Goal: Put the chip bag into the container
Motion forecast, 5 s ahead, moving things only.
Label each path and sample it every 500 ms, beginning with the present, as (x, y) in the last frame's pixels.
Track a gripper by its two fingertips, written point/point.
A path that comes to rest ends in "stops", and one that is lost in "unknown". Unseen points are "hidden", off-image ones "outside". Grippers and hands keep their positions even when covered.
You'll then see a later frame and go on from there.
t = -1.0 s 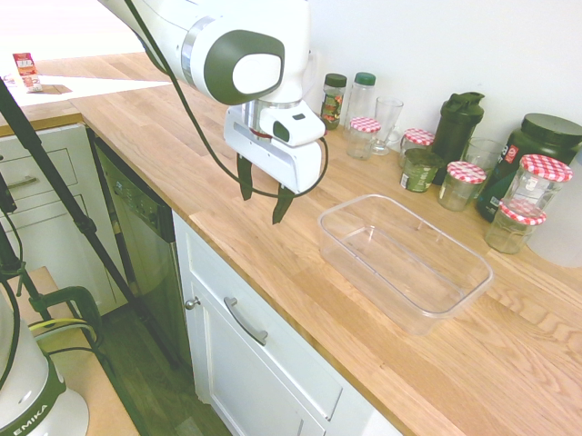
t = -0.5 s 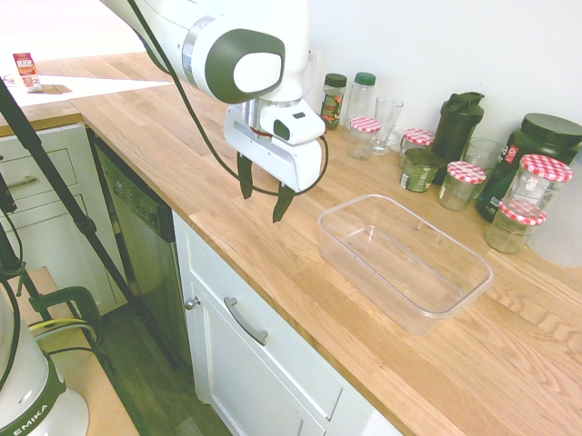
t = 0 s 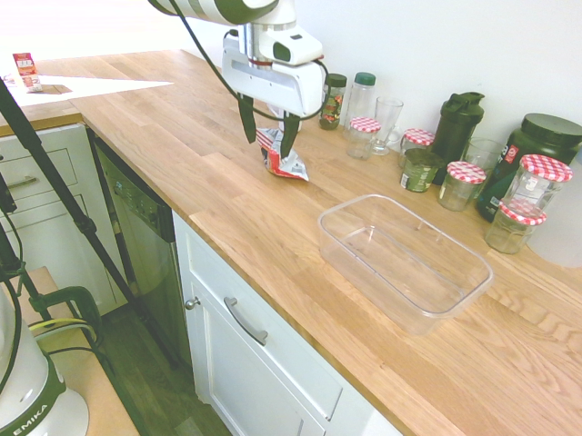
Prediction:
red and silver chip bag: (281, 156) (281, 156) (281, 156) (281, 156) (281, 156) (281, 156) (282, 157) (286, 159) (281, 146) (313, 136) (371, 194)
gripper: (285, 156)/(255, 141) (294, 129)/(264, 120) (292, 123)/(263, 118) (291, 146)/(263, 140) (287, 152)/(258, 146) (284, 157)/(258, 151) (277, 157)/(264, 154) (276, 158)/(273, 157) (272, 129)/(272, 129) (310, 113)/(310, 113) (374, 172)/(374, 172)

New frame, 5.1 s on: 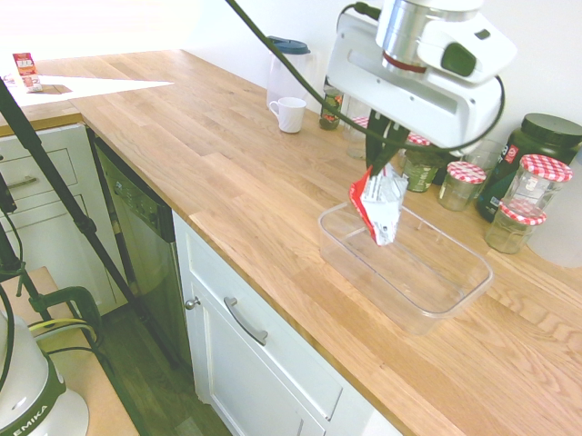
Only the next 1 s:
red and silver chip bag: (379, 203) (397, 248) (400, 242)
gripper: (380, 181)/(380, 181) (395, 226)/(395, 226) (406, 220)/(404, 219)

